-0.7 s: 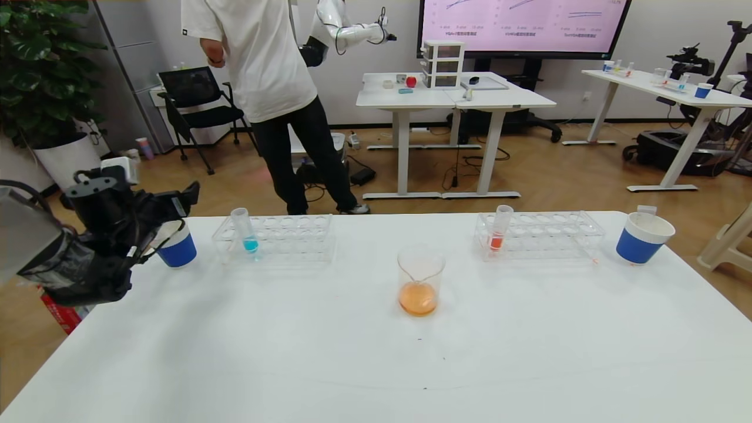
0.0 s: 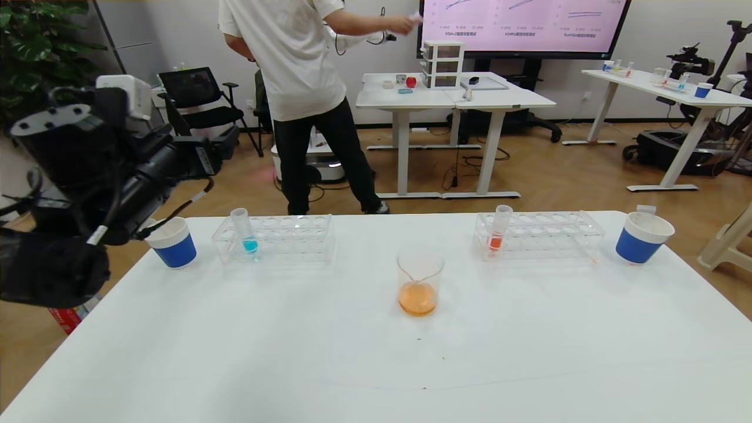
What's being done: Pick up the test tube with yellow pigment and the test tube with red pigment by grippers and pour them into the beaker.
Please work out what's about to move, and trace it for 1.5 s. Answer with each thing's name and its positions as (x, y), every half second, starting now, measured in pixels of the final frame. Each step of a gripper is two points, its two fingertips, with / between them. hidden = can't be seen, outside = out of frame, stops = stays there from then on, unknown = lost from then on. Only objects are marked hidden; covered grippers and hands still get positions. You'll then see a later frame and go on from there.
robot's left gripper: (177, 133)/(238, 131) (32, 130)/(129, 135) outside outside

